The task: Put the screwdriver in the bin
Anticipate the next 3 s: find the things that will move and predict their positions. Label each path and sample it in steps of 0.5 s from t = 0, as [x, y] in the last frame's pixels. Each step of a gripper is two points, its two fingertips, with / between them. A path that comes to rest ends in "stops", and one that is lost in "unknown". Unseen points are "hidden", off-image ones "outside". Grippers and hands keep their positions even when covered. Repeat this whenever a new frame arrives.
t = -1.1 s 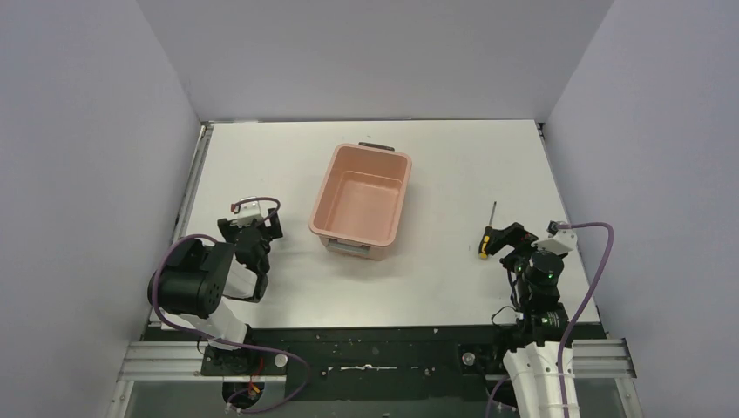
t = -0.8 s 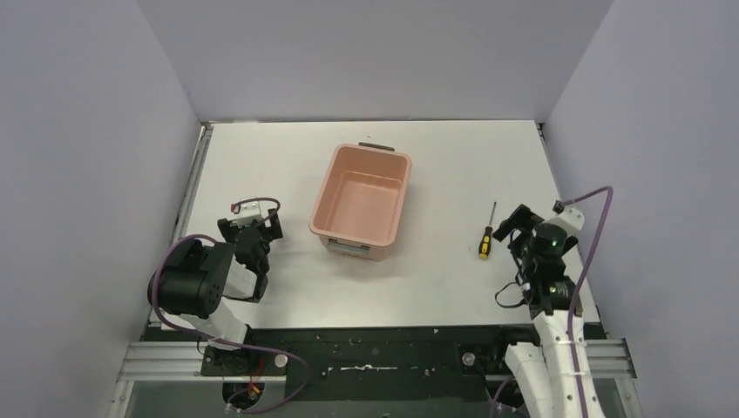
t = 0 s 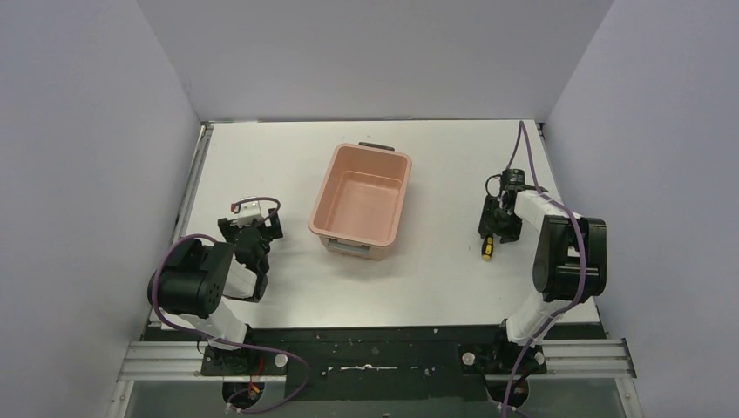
screwdriver with yellow and black handle: [488, 231] [473, 208] [374, 165] [374, 206] [380, 217] stops
right gripper: [483, 234]/[505, 240] [467, 215]/[477, 218] [369, 178]/[380, 179] [368, 218]/[382, 217] [356, 204]/[395, 203] [402, 198]/[455, 201] [462, 221]/[514, 227]

